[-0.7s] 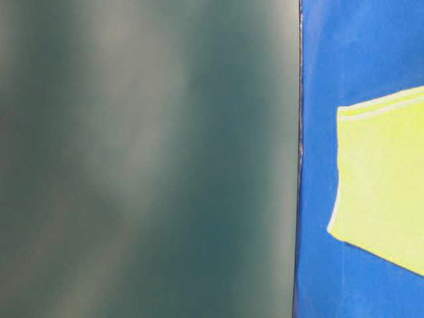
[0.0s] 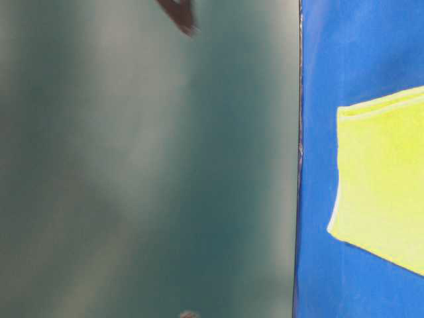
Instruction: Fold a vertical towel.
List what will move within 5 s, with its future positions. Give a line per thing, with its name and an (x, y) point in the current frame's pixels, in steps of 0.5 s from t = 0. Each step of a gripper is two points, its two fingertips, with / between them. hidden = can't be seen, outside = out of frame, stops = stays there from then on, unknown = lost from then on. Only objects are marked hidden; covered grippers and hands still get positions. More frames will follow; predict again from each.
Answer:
yellow towel: (383, 178) (383, 178) (383, 178) (383, 177) (379, 170) (367, 165) (353, 164) (350, 162) (370, 160) (393, 158) (395, 159)
left gripper: (195, 314)/(187, 313) (262, 271)/(255, 269) (329, 228)/(323, 225) (350, 215)/(345, 213) (336, 209)/(331, 206) (309, 205)/(305, 202) (278, 208)/(274, 205) (274, 215)/(269, 212) (330, 229)/(324, 225) (403, 238)/(396, 232) (416, 239)/(404, 231)
right gripper: (197, 32)/(191, 36) (264, 71)/(258, 76) (331, 110)/(326, 115) (352, 123)/(349, 127) (343, 116)/(339, 120) (320, 113)/(316, 117) (291, 113)/(287, 117) (287, 105)/(282, 110) (330, 90)/(324, 95) (381, 82)/(375, 88) (397, 79)/(389, 86)

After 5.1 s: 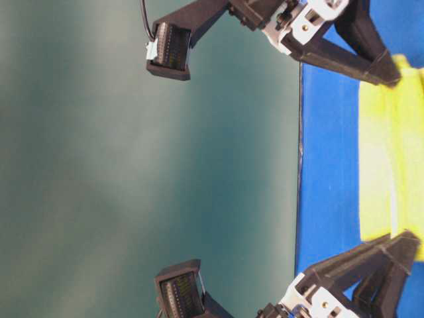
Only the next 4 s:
left gripper: (419, 240)/(405, 231) (403, 271)/(378, 253) (300, 292)/(280, 276) (189, 297)/(180, 290) outside outside outside outside outside
right gripper: (401, 78)/(392, 86) (400, 61)/(379, 74) (293, 42)/(276, 55) (167, 32)/(162, 40) outside outside outside outside outside

